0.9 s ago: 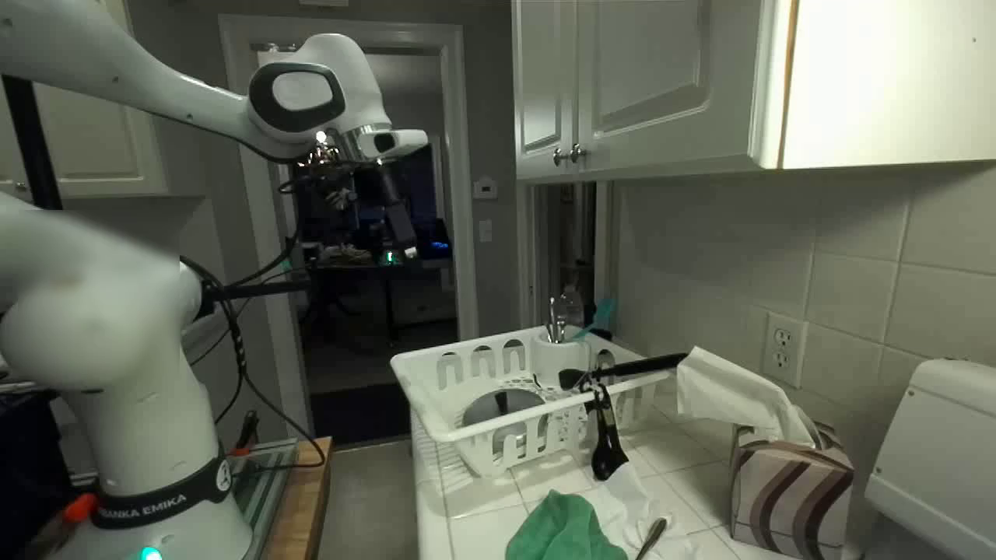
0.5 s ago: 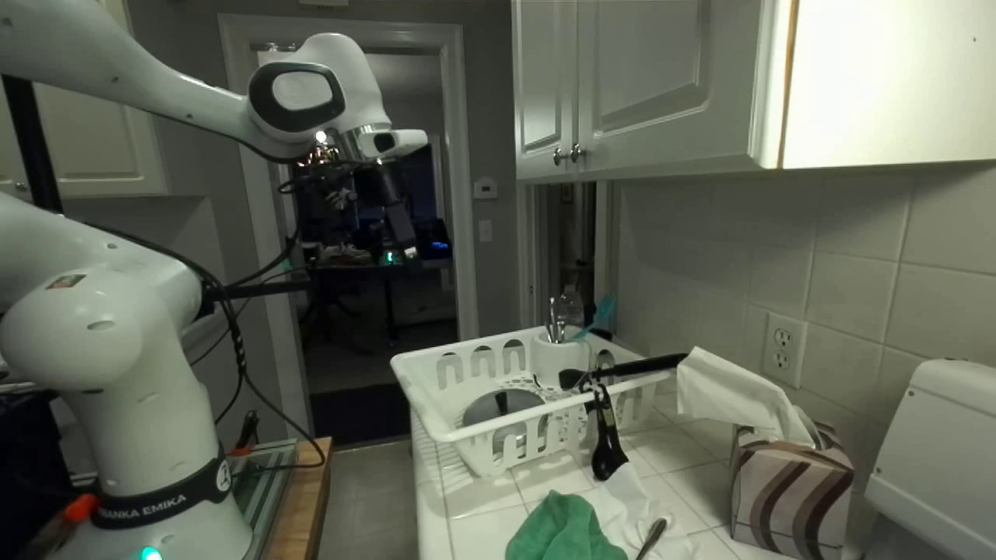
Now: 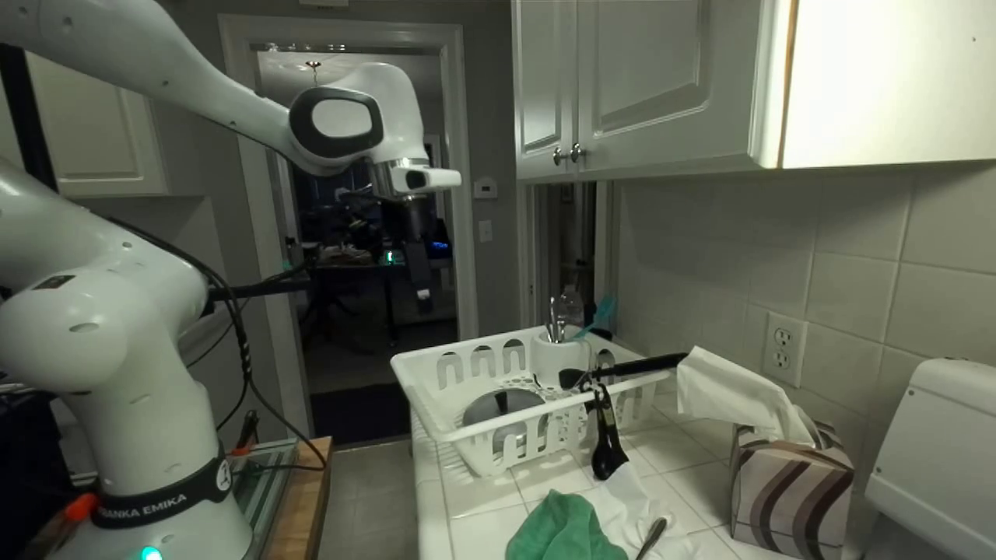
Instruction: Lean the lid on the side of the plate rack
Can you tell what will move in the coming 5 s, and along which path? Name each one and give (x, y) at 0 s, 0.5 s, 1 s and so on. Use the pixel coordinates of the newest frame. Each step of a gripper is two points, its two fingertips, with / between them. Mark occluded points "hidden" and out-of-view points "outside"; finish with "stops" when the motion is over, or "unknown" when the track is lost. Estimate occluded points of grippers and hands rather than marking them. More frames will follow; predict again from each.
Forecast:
metal pot lid: (506, 420) (506, 420) (506, 420) (506, 420) (506, 420) (505, 419) (502, 404) (497, 387) (484, 353) (485, 340) (490, 371)
gripper: (427, 314)/(425, 304) (462, 365)/(459, 349) (493, 389)/(490, 373) (497, 401)/(493, 385) (497, 411)/(493, 396) (500, 412)/(497, 400) (501, 406)/(500, 401) (491, 381)/(490, 378) (474, 341)/(473, 343) (476, 327)/(476, 334) (479, 361)/(481, 368)

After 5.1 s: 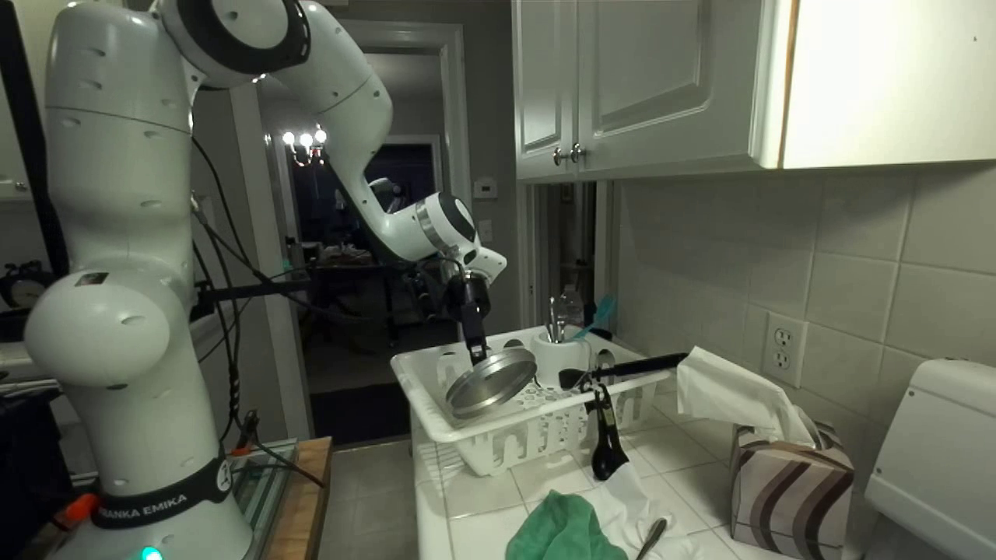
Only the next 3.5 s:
metal pot lid: (492, 381) (503, 380) (504, 388) (506, 398) (508, 403) (504, 408) stops
gripper: (481, 371)/(483, 378) (499, 372)/(501, 379) (497, 377)/(499, 385) (494, 391)/(497, 397) (501, 397)/(505, 403) (493, 394)/(502, 407) (488, 358)/(504, 379) (475, 323)/(484, 334)

